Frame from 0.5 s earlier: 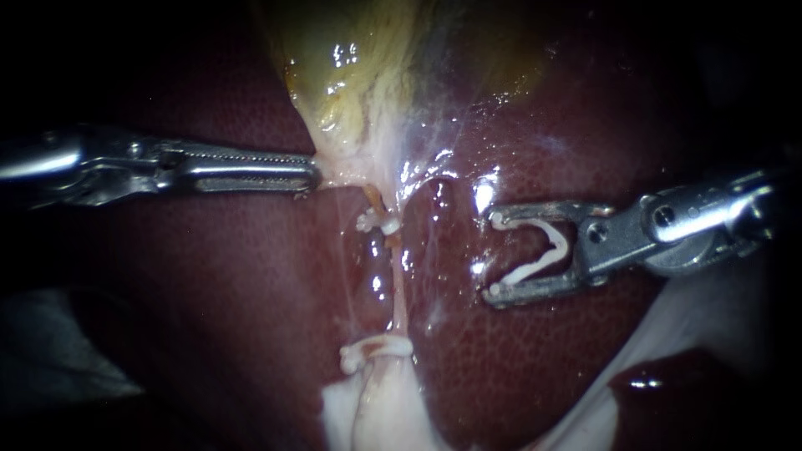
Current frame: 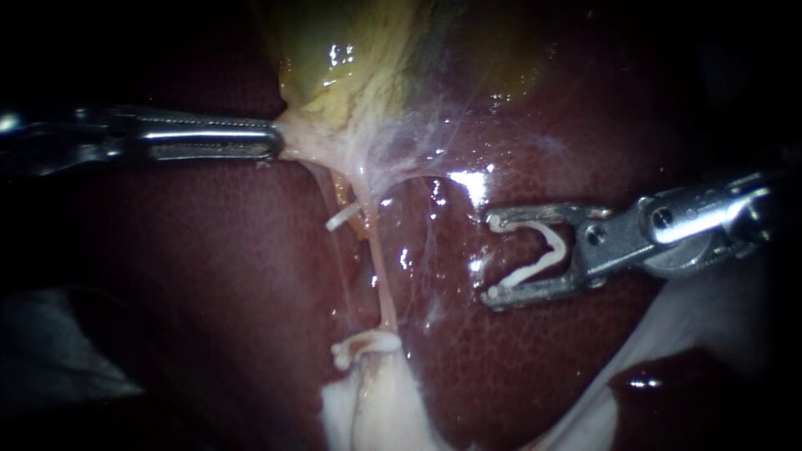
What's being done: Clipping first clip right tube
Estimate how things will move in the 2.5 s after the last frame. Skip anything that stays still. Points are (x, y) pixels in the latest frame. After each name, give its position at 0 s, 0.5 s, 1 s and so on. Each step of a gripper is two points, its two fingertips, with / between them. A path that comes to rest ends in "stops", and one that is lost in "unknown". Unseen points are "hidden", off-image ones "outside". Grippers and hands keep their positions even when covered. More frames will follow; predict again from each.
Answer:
white surgical clip: (528, 256) (473, 272) (418, 287) (387, 315) (380, 328) (378, 334)
right gripper: (487, 217)/(482, 299) (436, 238)/(429, 311) (385, 259)/(376, 323) (351, 293)/(339, 351) (342, 307)/(343, 366) (339, 315)/(343, 370)

